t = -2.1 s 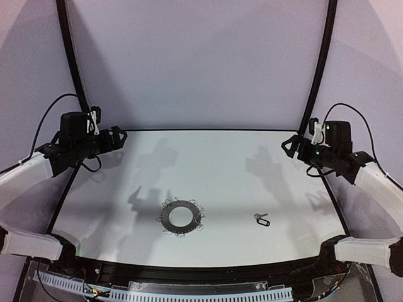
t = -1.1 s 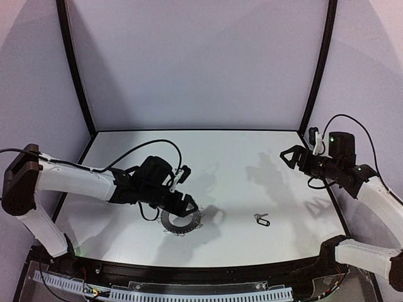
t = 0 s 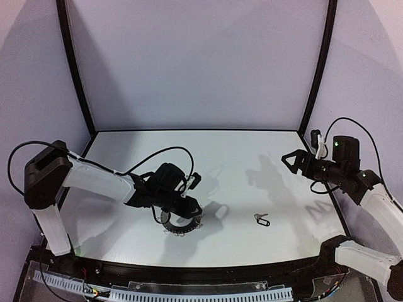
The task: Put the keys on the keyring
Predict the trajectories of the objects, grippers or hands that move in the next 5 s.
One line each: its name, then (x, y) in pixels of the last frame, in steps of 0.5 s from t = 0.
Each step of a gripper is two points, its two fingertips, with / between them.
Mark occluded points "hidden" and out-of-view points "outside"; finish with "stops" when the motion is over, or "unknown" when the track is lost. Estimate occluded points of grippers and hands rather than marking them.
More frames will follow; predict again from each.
metal disc with keyrings: (181, 216) (181, 216) (181, 216) (183, 217) (197, 213) (216, 209) (206, 210) (198, 204) (196, 209) (199, 208) (202, 192)
left gripper: (200, 215)/(202, 210) (198, 220)/(201, 214) (200, 221)/(203, 216) (198, 218)/(200, 216) (202, 206)/(203, 203) (204, 191)/(205, 188) (200, 192)/(200, 189) (199, 190)/(200, 188) (197, 189)/(197, 186) (198, 188)/(198, 181) (197, 181)/(194, 168)
right gripper: (281, 160)/(283, 157) (281, 160)/(283, 157) (282, 160)/(283, 157) (282, 159)/(283, 156) (266, 168)/(269, 161) (233, 183)/(237, 169) (210, 185)/(212, 171) (201, 187)/(202, 176) (200, 187)/(200, 179) (199, 186)/(199, 181) (199, 177)/(200, 174)

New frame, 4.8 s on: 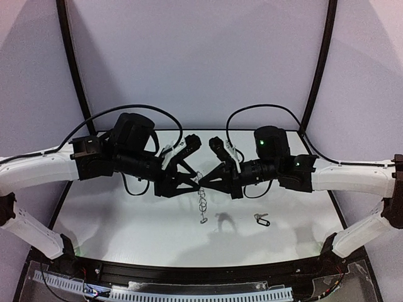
metal disc with keyrings: (201, 198) (202, 184) (203, 176) (203, 175) (197, 174) (194, 173) (197, 179) (197, 186) (195, 192) (193, 206) (191, 215)
left gripper: (200, 189)/(197, 175) (194, 169)/(190, 156) (196, 157)/(193, 148) (200, 153)/(197, 145) (200, 149)/(199, 145) (199, 147)/(199, 144) (198, 152)/(197, 149) (191, 166)/(191, 163) (190, 178)/(190, 175) (190, 192)/(190, 190) (188, 199)/(188, 197)
right gripper: (199, 184)/(199, 182) (200, 166)/(200, 163) (200, 155)/(201, 151) (200, 151)/(201, 148) (200, 150)/(200, 147) (200, 149)/(200, 146) (198, 154)/(198, 150) (209, 172)/(209, 148) (229, 177)/(228, 165) (241, 191)/(241, 187) (246, 211)/(245, 208)

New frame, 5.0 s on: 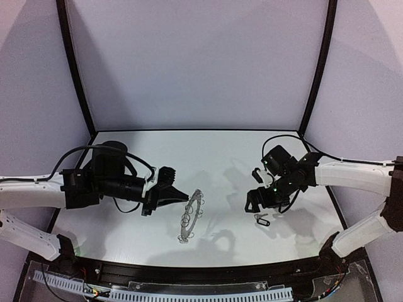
metal disc with keyrings: (191, 215) (192, 203) (193, 209) (193, 210) (192, 201) (194, 205) (195, 211) (194, 211) (193, 212) (197, 208) (200, 211)
key with black tag: (262, 220) (262, 220) (262, 220) hidden hidden hidden (251, 208) (232, 204) (214, 203) (208, 198) (207, 198)
left gripper: (188, 199)/(188, 197) (188, 192)/(188, 189) (189, 189)/(189, 186) (190, 188)/(190, 185) (190, 188)/(190, 185) (190, 188)/(190, 185) (190, 189)/(190, 186) (191, 194)/(191, 191) (192, 198)/(192, 195) (196, 196)/(196, 194) (198, 195)/(198, 192)
right gripper: (246, 211)/(245, 208) (252, 216)/(250, 214) (257, 222)/(254, 218) (257, 222)/(253, 218) (257, 222)/(254, 218) (257, 217)/(255, 214) (253, 207)/(253, 204) (232, 202)/(232, 199) (214, 199)/(214, 197) (208, 193)/(208, 190) (207, 193)/(207, 191)

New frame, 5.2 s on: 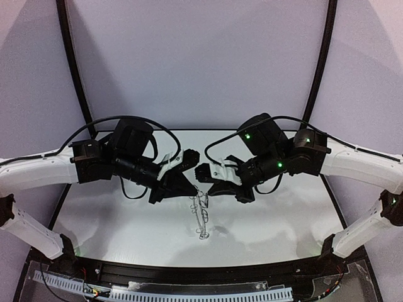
metal disc with keyrings: (200, 213) (200, 215) (200, 214) (200, 212) (201, 212) (204, 216) (208, 213) (204, 220) (200, 213) (193, 203) (196, 197)
key with black tag: (207, 199) (207, 197) (207, 197) (209, 197) (209, 200) (209, 201) (213, 200) (210, 201) (206, 197) (199, 189) (196, 185)
left gripper: (198, 194)/(198, 192) (199, 194)/(199, 191) (200, 194)/(200, 191) (200, 194)/(200, 192) (201, 196)/(201, 194) (203, 197)/(203, 195) (206, 198)/(206, 195) (203, 200)/(203, 198) (200, 201)/(200, 191) (197, 199)/(194, 172) (191, 183)/(182, 152)
right gripper: (207, 194)/(207, 192) (208, 192)/(208, 189) (208, 192)/(208, 189) (209, 193)/(209, 191) (208, 195)/(208, 193) (208, 196)/(208, 193) (213, 195)/(213, 193) (209, 196)/(209, 194) (204, 192)/(204, 189) (199, 182)/(199, 179) (197, 177)/(197, 175)

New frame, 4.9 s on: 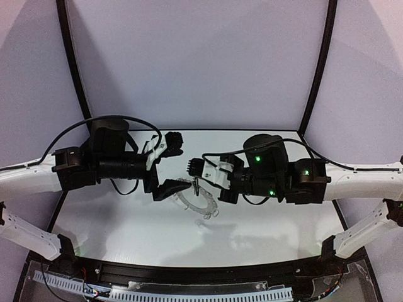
metal disc with keyrings: (196, 198) (196, 197) (197, 193) (198, 195) (195, 192) (196, 192) (190, 196) (192, 201) (193, 201) (200, 191) (197, 195)
key with black tag: (196, 186) (195, 183) (197, 180) (195, 180) (196, 181) (198, 181) (198, 180) (194, 186) (196, 189) (202, 183) (203, 179)
left gripper: (192, 184)/(183, 152) (188, 177)/(176, 151) (193, 182)/(181, 159) (192, 180)/(185, 162) (193, 176)/(190, 166) (194, 174)/(193, 171) (191, 179)/(191, 176) (190, 185)/(190, 182) (190, 185)/(189, 182) (191, 184)/(189, 175) (194, 182)/(192, 173)

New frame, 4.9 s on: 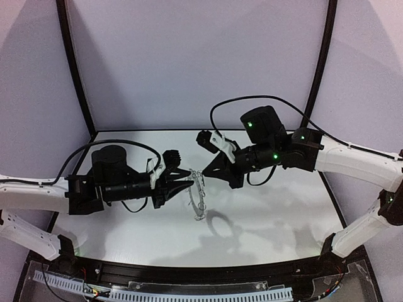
metal disc with keyrings: (196, 194) (197, 199) (200, 199) (204, 196) (197, 195) (192, 192) (190, 196) (193, 202) (195, 196) (198, 189) (200, 192)
key with black tag: (203, 179) (202, 181) (203, 183) (205, 181) (206, 179) (203, 180) (200, 184) (199, 187) (200, 180) (200, 174) (200, 172)
right gripper: (202, 174)/(202, 171) (202, 176)/(202, 174) (202, 178)/(202, 176) (203, 177)/(203, 174) (204, 175)/(204, 173) (202, 175)/(202, 173) (199, 179)/(199, 176) (198, 181)/(198, 179) (200, 176)/(200, 173) (201, 170)/(201, 168) (201, 169)/(201, 167)

